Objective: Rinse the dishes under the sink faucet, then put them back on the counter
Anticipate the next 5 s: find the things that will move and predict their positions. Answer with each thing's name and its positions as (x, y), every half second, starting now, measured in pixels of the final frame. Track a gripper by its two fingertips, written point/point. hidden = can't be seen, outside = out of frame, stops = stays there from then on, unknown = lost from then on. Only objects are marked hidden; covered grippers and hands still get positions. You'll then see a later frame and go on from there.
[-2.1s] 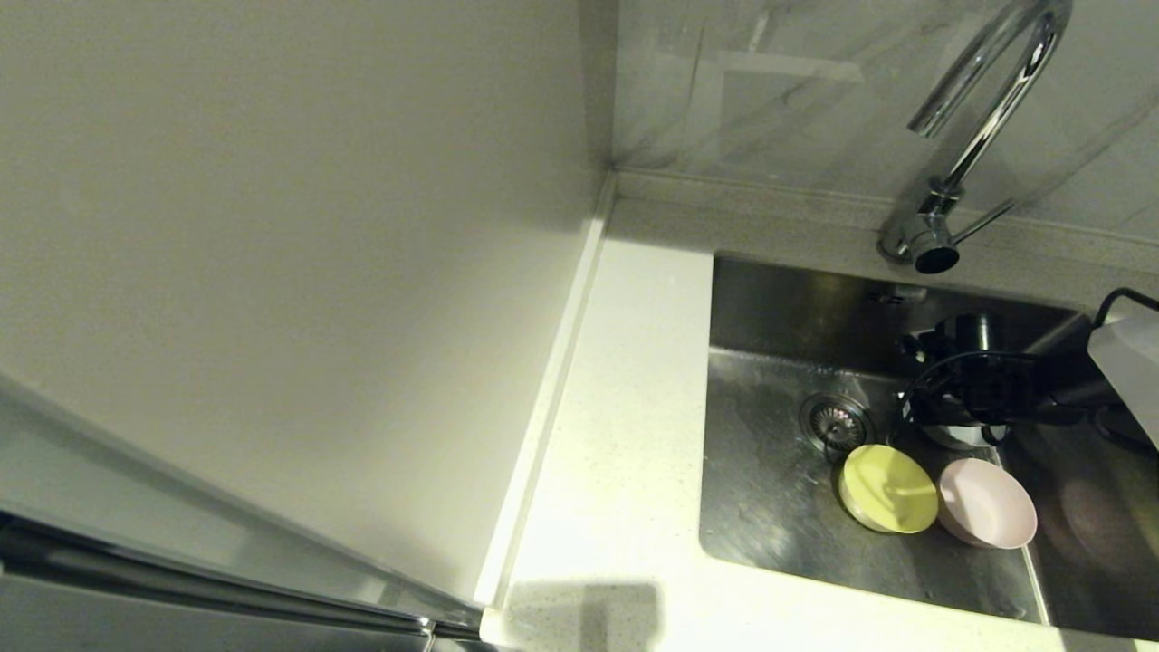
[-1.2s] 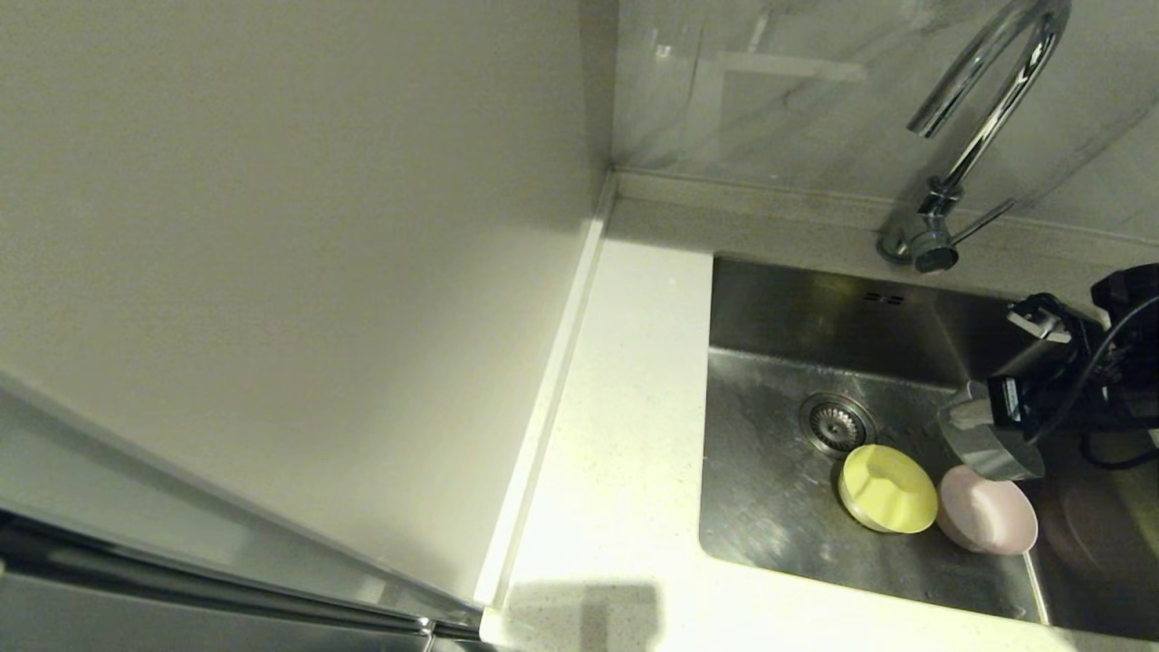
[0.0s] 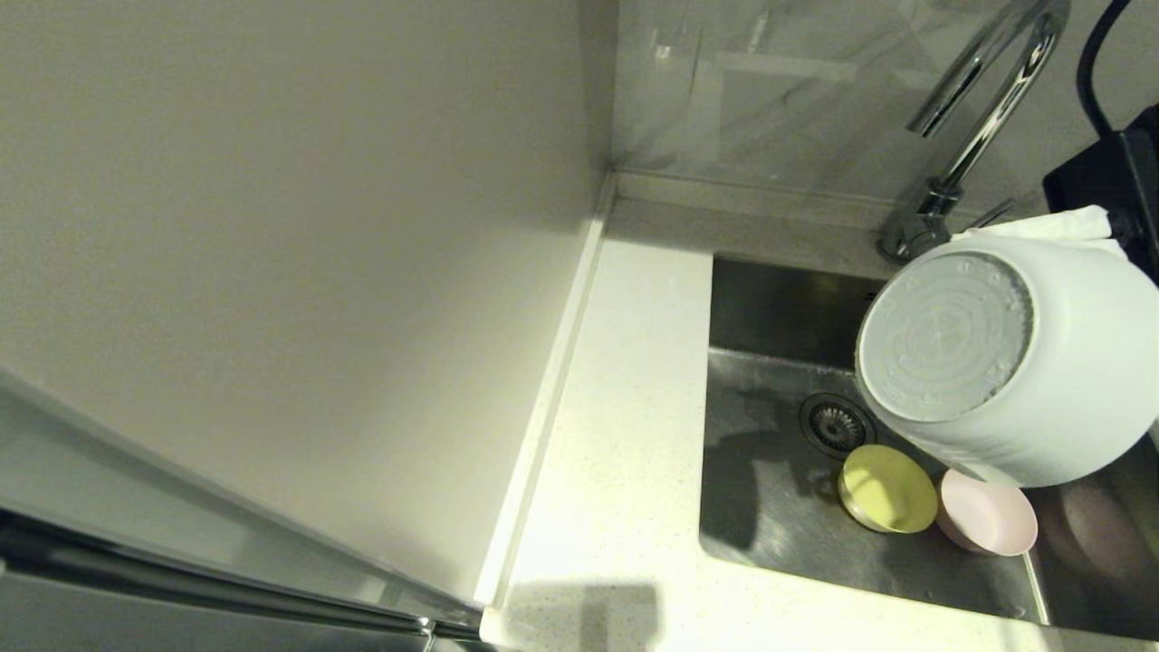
pale blue-white bowl: (1014, 359) (1021, 240) (1064, 170) (1109, 103) (1148, 45) hidden (1149, 132) (1144, 122) hidden (1128, 235) hidden
robot's right gripper: (943, 260)/(944, 264) (958, 143)/(958, 148) (998, 79)/(997, 83) outside outside outside outside outside outside outside outside

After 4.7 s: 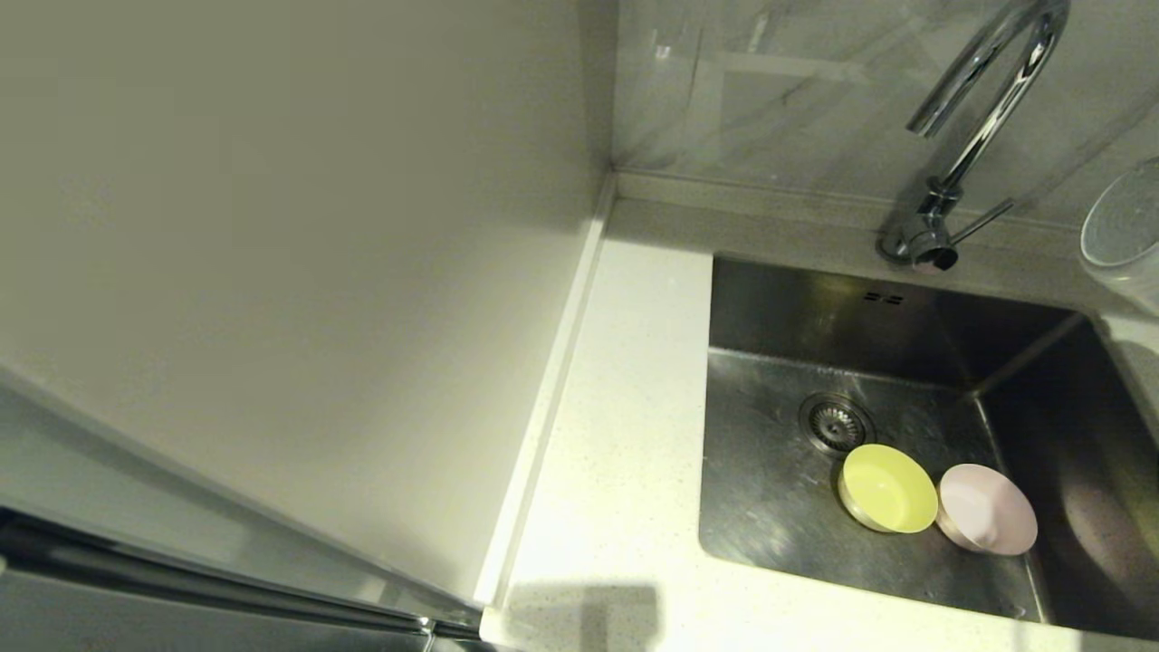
pale blue-white bowl: (1128, 235) hidden hidden hidden hidden (1155, 261) hidden hidden hidden hidden hidden
robot's right gripper: outside outside outside outside outside outside outside outside outside outside (1133, 334)/(1136, 334)

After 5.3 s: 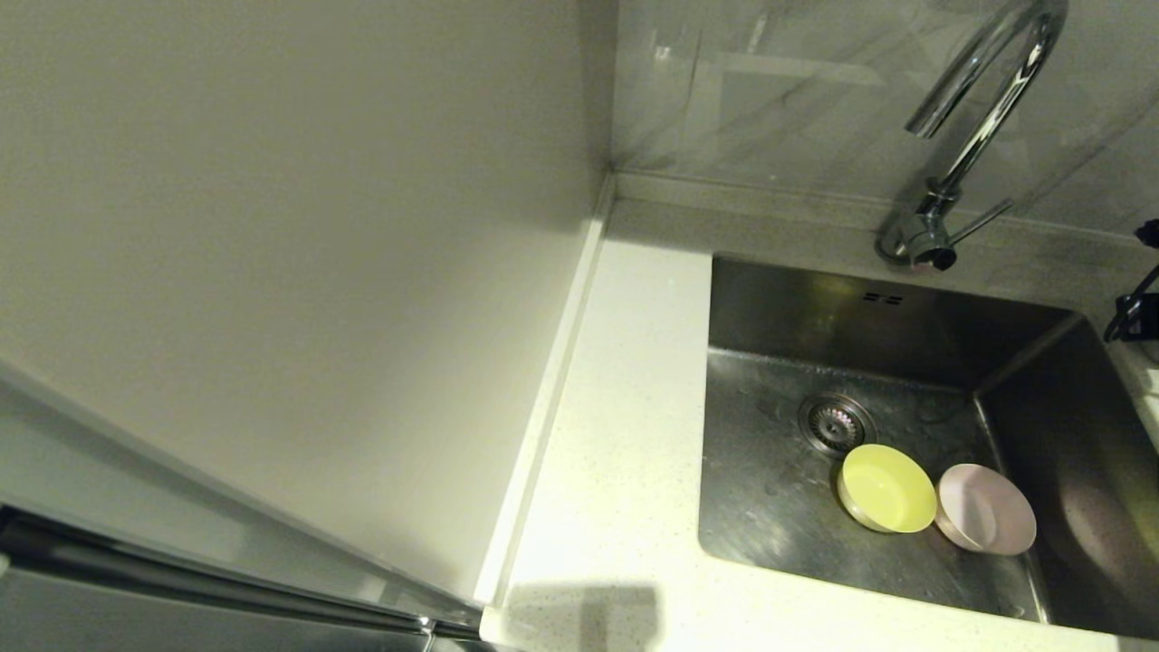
robot's right gripper: (1126, 338)/(1128, 338) (1132, 321)/(1145, 321) (1123, 303)/outside (1122, 336)/outside (1100, 420)/outside (1044, 471)/(1096, 449) (1024, 515)/(1071, 490) (961, 522)/(1013, 502) (917, 487)/(964, 461) (900, 494)/(938, 463) (881, 481)/(918, 450)

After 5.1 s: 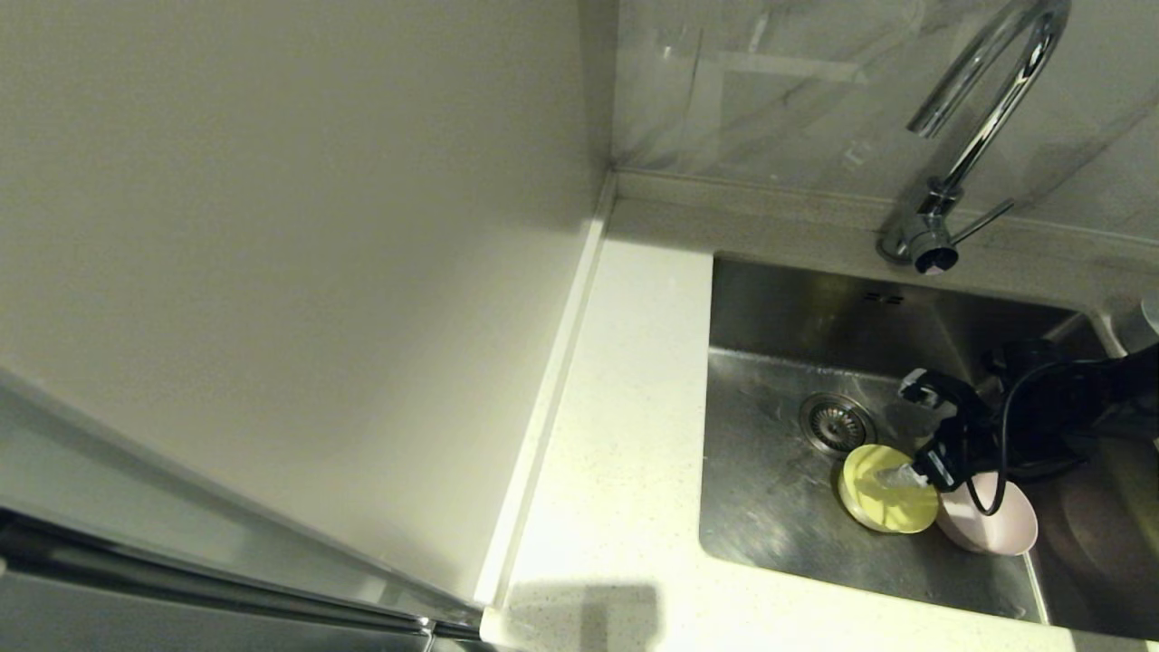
yellow bowl: (887, 489) (887, 489) (888, 483) (889, 461) (889, 429) (979, 354) (1141, 174) hidden hidden hidden hidden
robot's right gripper: (879, 480)/(916, 449) (871, 477)/(909, 447) (875, 468)/(898, 450) (890, 446)/(891, 445) (908, 412)/(909, 411) (1010, 346)/(1012, 345) outside outside outside outside outside

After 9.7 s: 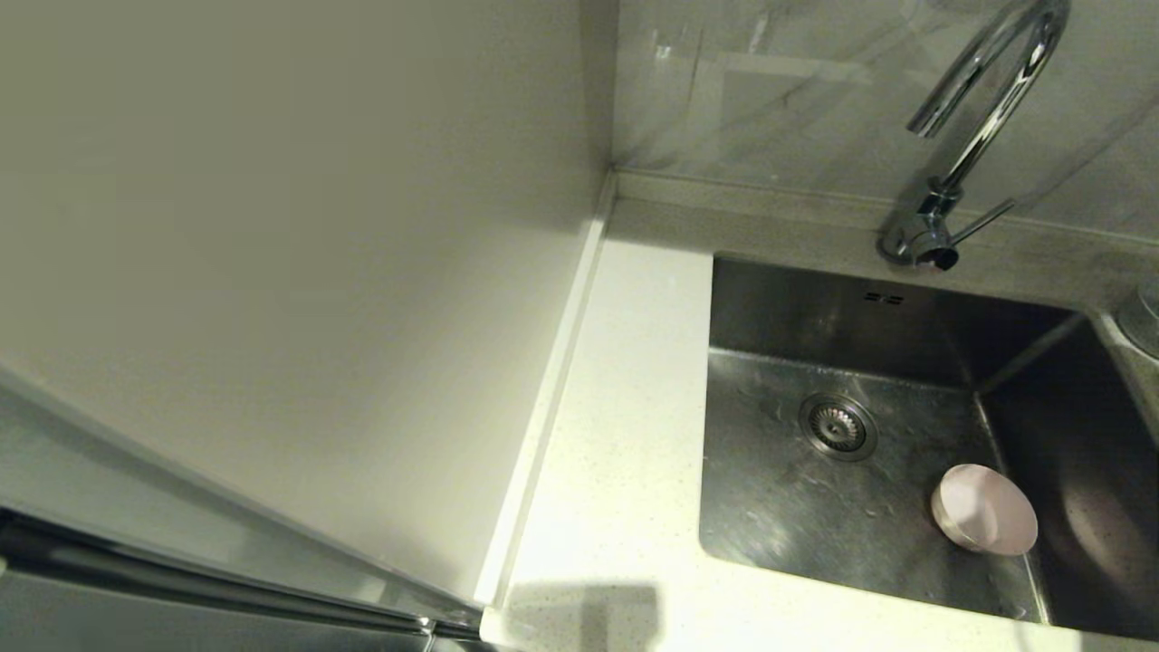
robot's right gripper: outside (1069, 443)/outside (1027, 499)/(1114, 482) (966, 504)/(1057, 500) (925, 482)/(1012, 480) (906, 473)/(986, 473) (920, 470)/(999, 471) (928, 503)/(1009, 502) (911, 493)/(987, 490) (903, 488)/(977, 486) (920, 490)/(959, 489)

